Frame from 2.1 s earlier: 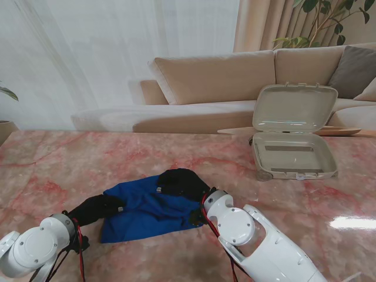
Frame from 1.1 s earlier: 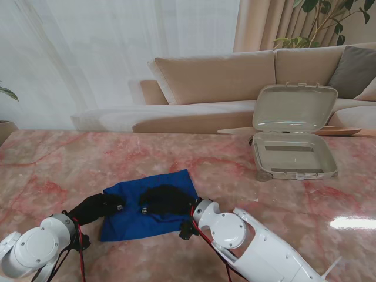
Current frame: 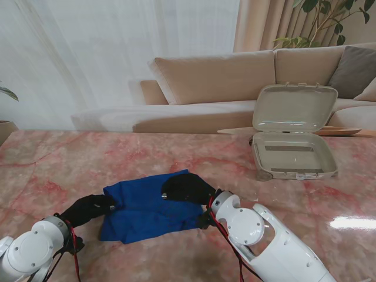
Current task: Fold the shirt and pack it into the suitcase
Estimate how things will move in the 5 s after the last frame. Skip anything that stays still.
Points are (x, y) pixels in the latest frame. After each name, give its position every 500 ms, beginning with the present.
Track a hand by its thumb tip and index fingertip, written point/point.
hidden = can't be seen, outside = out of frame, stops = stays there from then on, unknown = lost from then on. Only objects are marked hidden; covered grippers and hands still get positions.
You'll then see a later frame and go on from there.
blue shirt: (152, 207) (153, 208) (165, 208) (178, 209) (180, 209) stops
left hand: (113, 207)/(116, 202) (118, 207)/(121, 203) (131, 204)/(135, 200) (143, 201)/(146, 197) (142, 202)/(145, 197) (139, 203)/(141, 197) (139, 202)/(141, 196) (139, 202)/(142, 196) (138, 202)/(141, 196) (135, 201)/(138, 196) (137, 204)/(140, 199)
right hand: (163, 196)/(162, 190) (169, 209)/(168, 203) (183, 213)/(182, 207) (194, 207)/(193, 202) (206, 201)/(209, 199) (219, 195)/(227, 197) (218, 199)/(229, 201) (213, 201)/(225, 201) (212, 203)/(221, 199) (215, 204)/(220, 197) (217, 201)/(221, 194)

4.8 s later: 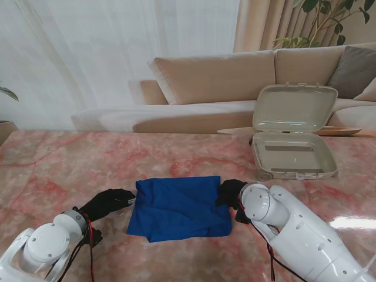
blue shirt: (180, 209) (182, 207) (186, 204) (191, 200) (187, 199) (182, 202) (178, 204) (176, 205) stops
left hand: (133, 201)/(135, 196) (142, 208)/(146, 202) (149, 206)/(154, 201) (157, 204)/(163, 200) (160, 203)/(164, 197) (160, 203)/(164, 197) (159, 203)/(164, 197) (157, 203)/(160, 197) (150, 200)/(153, 195) (145, 192)/(148, 185) (156, 180)/(160, 171)
right hand: (217, 203)/(220, 196) (218, 197)/(222, 191) (213, 190)/(217, 183) (209, 182)/(213, 174) (190, 182)/(194, 174) (177, 190)/(179, 181) (167, 197)/(168, 187) (161, 200)/(165, 191) (159, 197)/(164, 191) (167, 196)/(171, 194) (177, 204)/(181, 199)

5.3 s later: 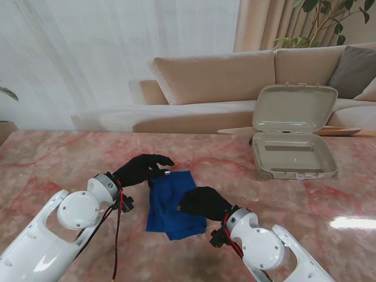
blue shirt: (176, 206) (175, 206) (175, 206) (175, 206) (175, 206) (175, 206) (175, 208) (177, 211) (180, 217) (182, 221) (182, 222)
left hand: (169, 173)/(174, 164) (169, 190)/(175, 180) (164, 192)/(170, 183) (162, 187)/(168, 179) (156, 176)/(161, 169) (159, 181)/(163, 175) (158, 190)/(163, 182) (155, 202)/(159, 194) (153, 214)/(157, 208) (150, 220)/(154, 214) (149, 206)/(153, 199)
right hand: (178, 208)/(181, 203) (172, 215)/(176, 210) (170, 220)/(175, 214) (174, 218)/(177, 213) (189, 208)/(192, 203) (190, 218)/(194, 214) (190, 220)/(195, 216) (197, 214)/(201, 213) (204, 207)/(209, 209) (209, 202)/(214, 206) (209, 194)/(213, 198)

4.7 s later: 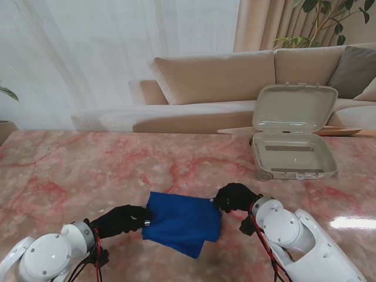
blue shirt: (182, 222) (182, 222) (182, 223) (182, 229) (182, 237) stops
left hand: (149, 223)/(153, 216) (149, 196)/(153, 188) (161, 192)/(165, 187) (163, 205)/(168, 200) (162, 208)/(167, 202) (157, 189)/(161, 181) (152, 178)/(154, 169) (147, 177)/(149, 168) (146, 176)/(147, 168) (145, 178)/(146, 170) (144, 179)/(145, 171)
right hand: (211, 200)/(216, 204) (207, 191)/(211, 194) (192, 195)/(196, 196) (188, 205)/(192, 204) (191, 208)/(195, 206) (204, 184)/(208, 179) (226, 167)/(229, 157) (247, 166)/(249, 148) (260, 170)/(262, 153) (264, 174)/(265, 158) (266, 176)/(264, 163)

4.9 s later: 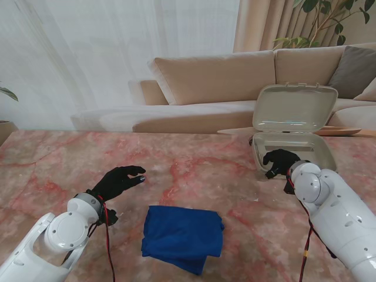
small beige suitcase: (294, 133) (294, 134) (293, 136) (282, 140) (267, 142) (250, 143) (232, 143) (214, 143) (204, 144) (197, 144) (192, 145)
left hand: (144, 179)/(145, 171) (144, 180)/(145, 172) (143, 182)/(145, 175) (143, 184)/(144, 177) (143, 185)/(144, 178) (144, 186)/(144, 179) (143, 187)/(144, 181) (143, 188)/(144, 182) (142, 190)/(143, 184) (141, 191)/(142, 186) (140, 192)/(141, 187)
right hand: (266, 176)/(264, 162) (264, 175)/(262, 165) (257, 177)/(256, 167) (242, 182)/(242, 172) (226, 186)/(226, 176) (209, 188)/(209, 178) (194, 190)/(194, 181) (179, 192)/(178, 183) (169, 192)/(169, 184) (161, 191)/(160, 184) (154, 189)/(153, 183)

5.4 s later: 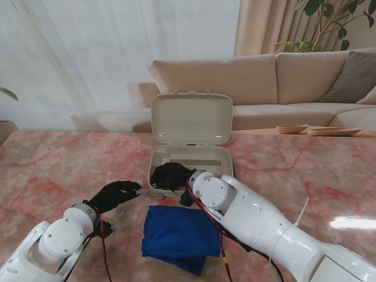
blue shirt: (183, 237) (183, 237) (183, 237) (183, 237) (183, 237) (183, 237) (183, 237) (182, 238) (179, 243) stops
left hand: (140, 192)/(141, 187) (138, 191)/(139, 186) (139, 188)/(140, 181) (149, 198)/(151, 189) (160, 207)/(162, 196) (170, 217)/(172, 204) (172, 224)/(172, 206) (172, 230)/(171, 209) (171, 238)/(171, 212) (166, 249)/(173, 215) (166, 248)/(177, 219)
right hand: (153, 186)/(152, 182) (157, 176)/(157, 171) (164, 166)/(164, 159) (174, 185)/(175, 174) (183, 205)/(186, 190) (193, 225)/(197, 205) (187, 233)/(193, 209) (187, 238)/(193, 211) (187, 237)/(191, 210) (190, 237)/(191, 209) (194, 237)/(192, 210)

